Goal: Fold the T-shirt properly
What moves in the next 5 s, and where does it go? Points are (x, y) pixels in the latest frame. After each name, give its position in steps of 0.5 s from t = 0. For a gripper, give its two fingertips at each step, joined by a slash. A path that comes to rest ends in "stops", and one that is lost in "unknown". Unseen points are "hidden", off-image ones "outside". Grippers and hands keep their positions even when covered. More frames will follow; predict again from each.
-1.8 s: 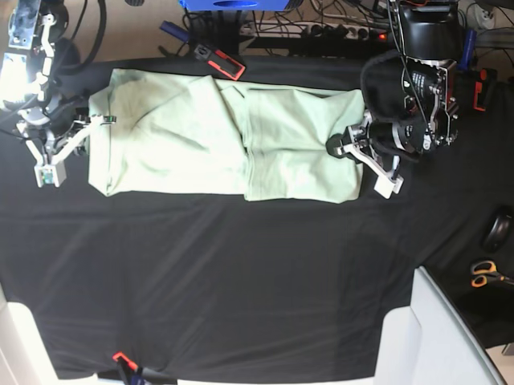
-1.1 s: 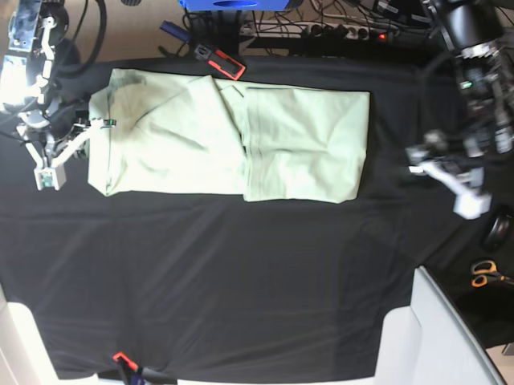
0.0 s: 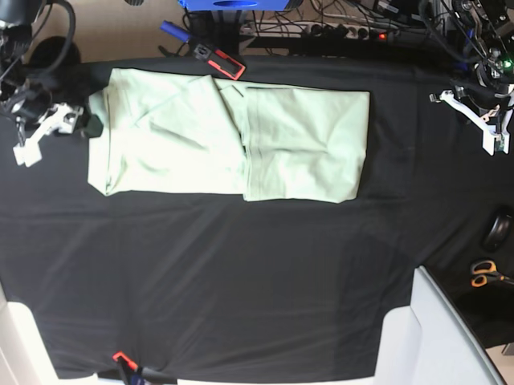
light green T-shirt: (229, 136) (229, 136) (231, 136) (235, 136) (238, 136) (198, 143) (165, 149) (166, 150) (168, 152) (171, 154) (176, 154)
robot's left gripper: (459, 114)/(458, 114) (458, 114)/(457, 114) (450, 101)/(450, 101) (450, 103)/(450, 103) (450, 103)/(450, 103) (450, 103)/(450, 103) (451, 108)/(450, 108) stops
robot's right gripper: (100, 128)/(74, 125) (122, 137)/(95, 133) (151, 133)/(124, 133) (160, 125)/(139, 127) (159, 120)/(157, 121) (111, 138)/(109, 139) (65, 156)/(62, 156) (59, 171)/(57, 171) (96, 175)/(94, 176) (125, 174)/(122, 176) (152, 172)/(150, 174)

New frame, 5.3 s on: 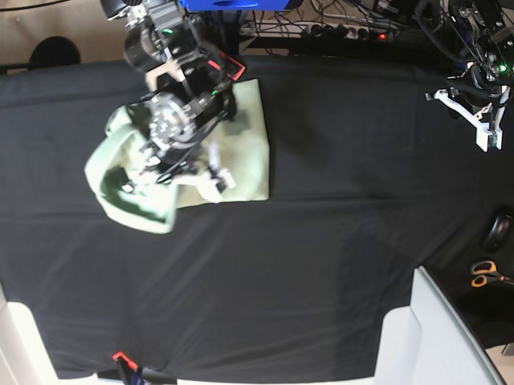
light green T-shirt: (180, 153) (184, 151) (188, 149) (193, 147) stops
robot's left gripper: (451, 108)/(450, 108) (451, 109)/(451, 109) (451, 109)/(450, 109) (451, 109)/(451, 109) (451, 109)/(450, 109) (374, 107)/(374, 107) (292, 132)/(276, 132) (259, 120)/(244, 124) (249, 140)/(236, 145) (255, 138)/(242, 146) (244, 135)/(229, 142)
robot's right gripper: (163, 169)/(161, 172) (185, 157)/(183, 159) (201, 152)/(198, 154) (224, 140)/(195, 162) (273, 136)/(227, 166) (120, 162)/(119, 162) (87, 137)/(85, 137) (91, 121)/(90, 121) stops

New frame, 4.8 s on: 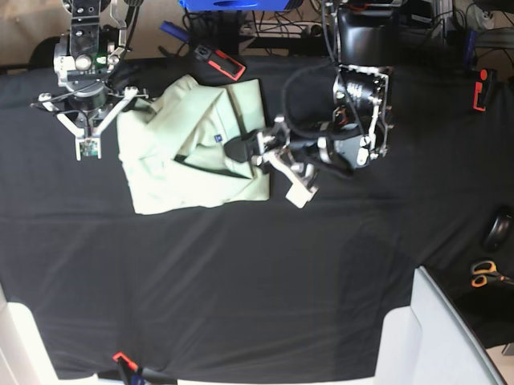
light green T-shirt: (195, 147) (195, 147) (195, 147) (195, 147) (195, 148) (198, 149) (203, 150) (209, 150) (207, 150) stops
robot's left gripper: (245, 140)/(229, 145) (237, 132)/(221, 138) (237, 131)/(221, 135) (231, 132)/(230, 132) (233, 139)/(232, 139) (253, 136)/(252, 136) (269, 136)/(268, 136) (274, 141)/(273, 141) (296, 143)/(278, 144) (288, 124)/(267, 129) (257, 127)/(237, 134)

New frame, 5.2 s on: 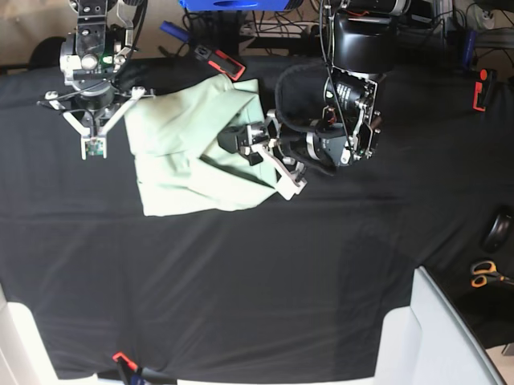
light green T-shirt: (203, 148) (216, 159) (228, 170) (239, 181) (239, 197) (236, 207) (229, 208) (239, 207) (239, 210) stops
robot's left gripper: (242, 128)/(222, 133) (243, 127)/(240, 128) (280, 157)/(276, 156) (279, 205)/(275, 202) (277, 232)/(276, 227) (256, 233)/(257, 228) (242, 245)/(242, 240) (259, 236)/(259, 232) (268, 272)/(268, 248) (283, 331)/(272, 304) (313, 207)/(313, 207)
robot's right gripper: (100, 118)/(99, 118) (99, 119)/(98, 119) (99, 120)/(98, 120) (100, 120)/(98, 120) (100, 127)/(98, 127) (103, 128)/(102, 128) (103, 136)/(102, 136) (103, 142)/(101, 142) (103, 142)/(102, 142) (103, 141)/(102, 141) (169, 146)/(168, 147)

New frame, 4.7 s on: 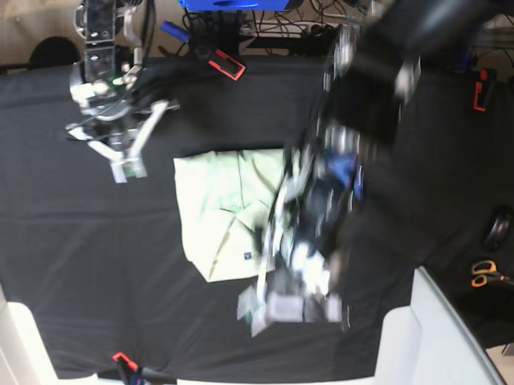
robot's left gripper: (302, 290)/(299, 287) (312, 183)/(312, 183) (285, 176)/(285, 176) (308, 149)/(308, 149) (320, 213)/(320, 213) (325, 239)/(325, 239) (334, 237)/(334, 237) (279, 211)/(279, 211) (269, 227)/(269, 227) (281, 256)/(281, 256) (287, 268)/(286, 268)
robot's right gripper: (127, 140)/(126, 141) (180, 161)/(179, 162) (189, 163)/(188, 163) (189, 163)/(188, 164) (188, 181)/(187, 181) (218, 172)/(218, 173) (209, 161)/(208, 162) (230, 171)/(229, 172) (230, 163)/(229, 164) (233, 161)/(232, 162) (264, 151)/(263, 152)

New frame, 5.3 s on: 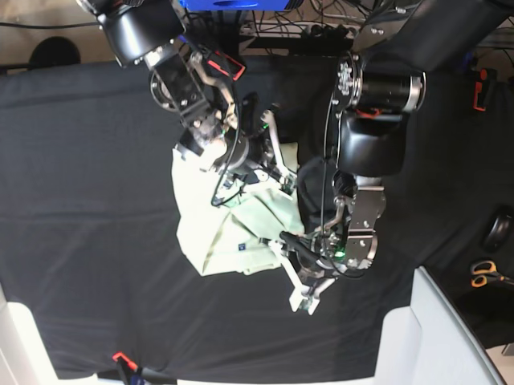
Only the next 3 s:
robot's left gripper: (286, 258)/(285, 258) (276, 250)/(276, 249) (269, 260)/(269, 260) (333, 268)/(333, 268) (346, 122)/(346, 122) (343, 15)/(343, 15) outside
robot's right gripper: (266, 161)/(266, 162) (276, 155)/(275, 156) (281, 155)/(280, 156) (170, 199)/(169, 199) (161, 107)/(160, 108) (128, 8)/(127, 8) outside

